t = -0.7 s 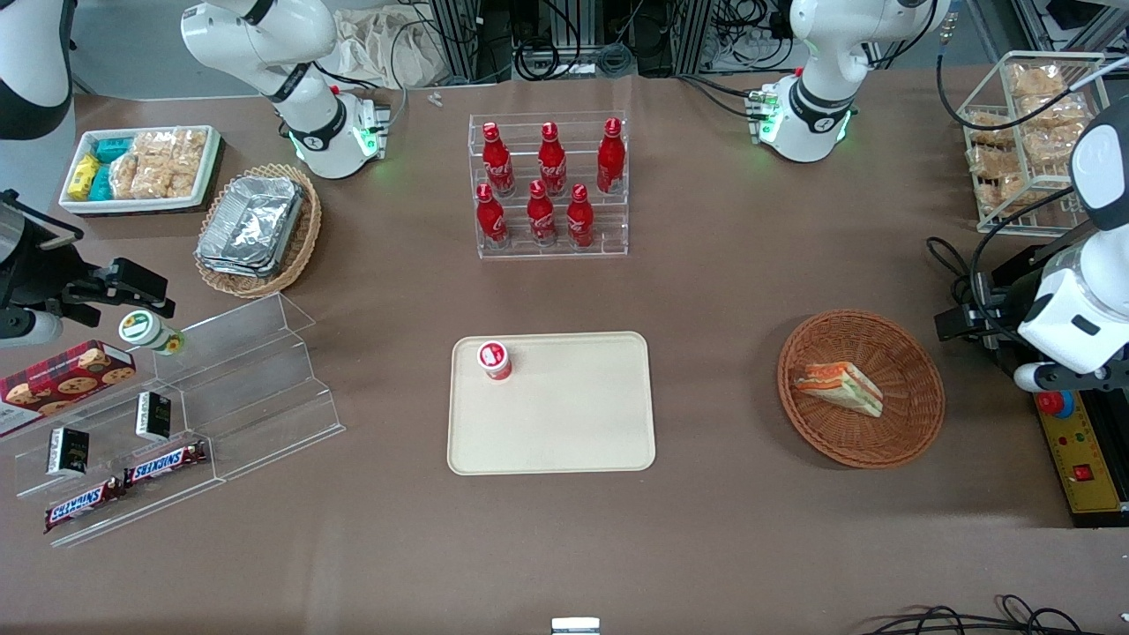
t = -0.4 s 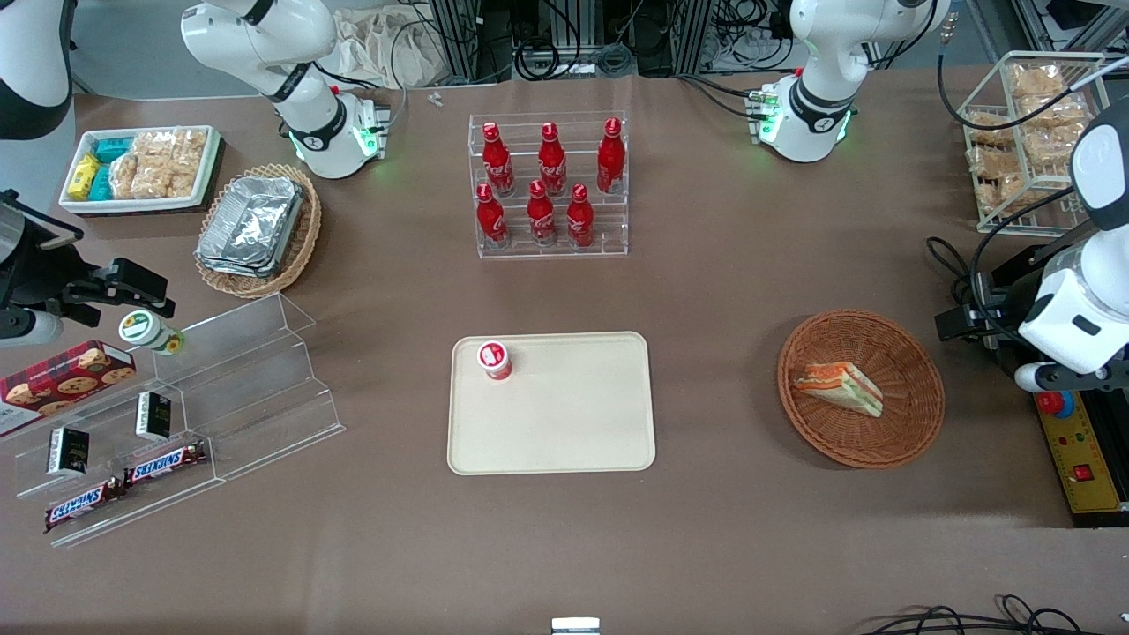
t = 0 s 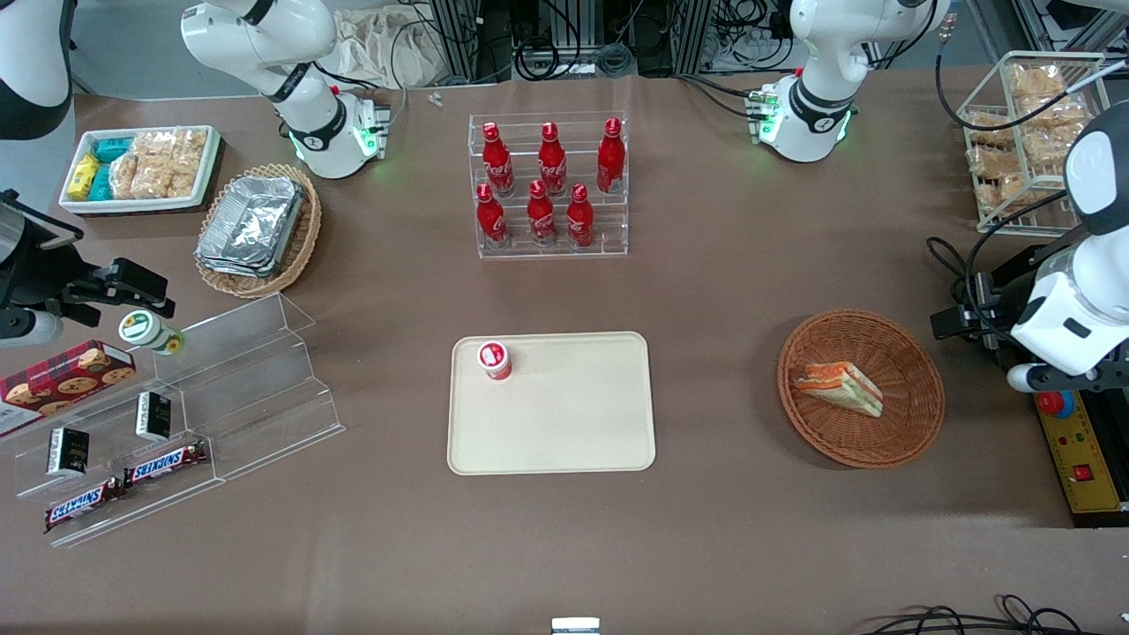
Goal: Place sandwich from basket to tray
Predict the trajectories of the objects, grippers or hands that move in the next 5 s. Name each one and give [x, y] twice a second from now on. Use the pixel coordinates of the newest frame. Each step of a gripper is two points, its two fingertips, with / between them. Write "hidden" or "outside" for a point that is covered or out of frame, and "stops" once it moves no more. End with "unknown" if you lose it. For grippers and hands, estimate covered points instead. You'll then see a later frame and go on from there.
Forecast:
wrapped triangular sandwich: [841, 386] [841, 386] [841, 386] [841, 386] [841, 386] [841, 386] [847, 379] [847, 357] [835, 330] [736, 330] [646, 368]
gripper: [936, 336]/[1003, 330] [913, 341]/[976, 336] [890, 355]/[942, 339] [863, 395]/[893, 358] [851, 404]/[870, 360] [844, 401]/[861, 359] [845, 391]/[852, 371] [867, 359]/[873, 348] [837, 325]/[845, 319] [735, 325]/[743, 321] [634, 352]/[643, 351]

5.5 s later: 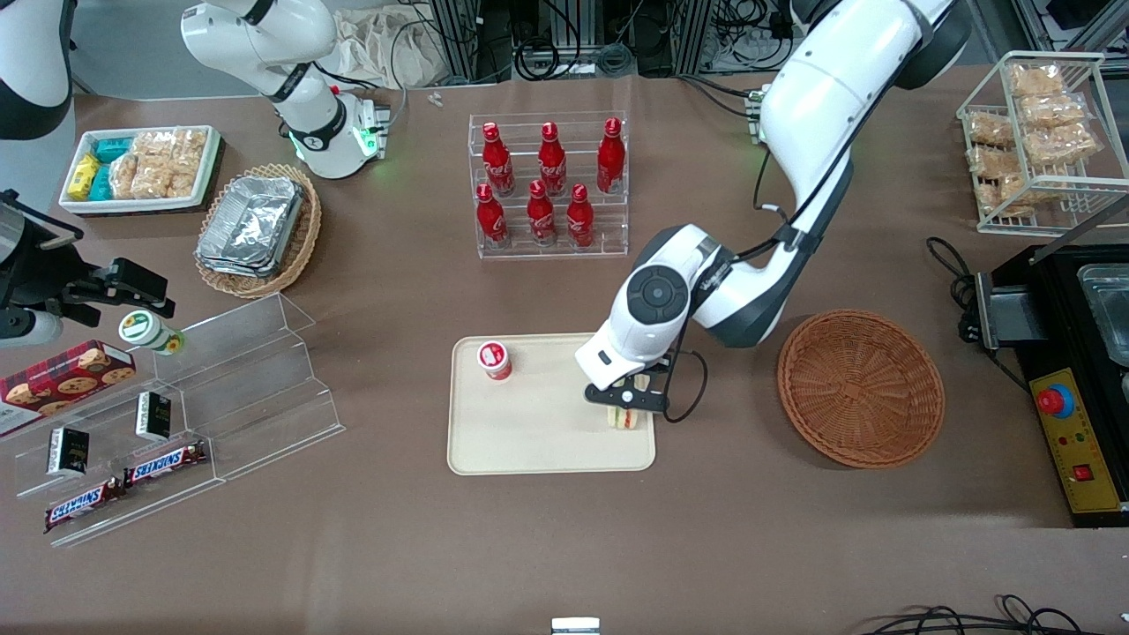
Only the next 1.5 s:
gripper: [617, 374]/[625, 375] [614, 380]/[623, 381] [618, 369]/[662, 373] [717, 335]/[777, 339]

